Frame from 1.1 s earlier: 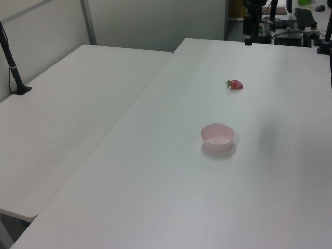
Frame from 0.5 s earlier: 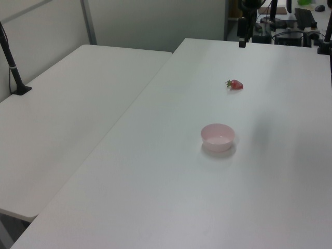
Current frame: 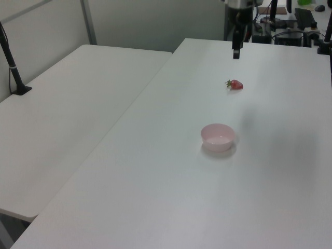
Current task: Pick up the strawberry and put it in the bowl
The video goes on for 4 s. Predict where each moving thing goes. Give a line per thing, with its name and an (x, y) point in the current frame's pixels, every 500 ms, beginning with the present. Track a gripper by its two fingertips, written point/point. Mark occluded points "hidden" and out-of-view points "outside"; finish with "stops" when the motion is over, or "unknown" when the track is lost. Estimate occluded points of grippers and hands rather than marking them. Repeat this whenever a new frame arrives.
red strawberry: (235, 85) (235, 85) (235, 85) (235, 85) (233, 74) (229, 61) (224, 78) (220, 117) (221, 137)
gripper: (240, 48)/(236, 58) (232, 71)/(230, 81) (234, 77)/(232, 87) (233, 84)/(233, 90) (231, 77)/(230, 82) (227, 53)/(227, 57) (218, 79)/(218, 84) (217, 119)/(218, 126) (214, 122)/(214, 136)

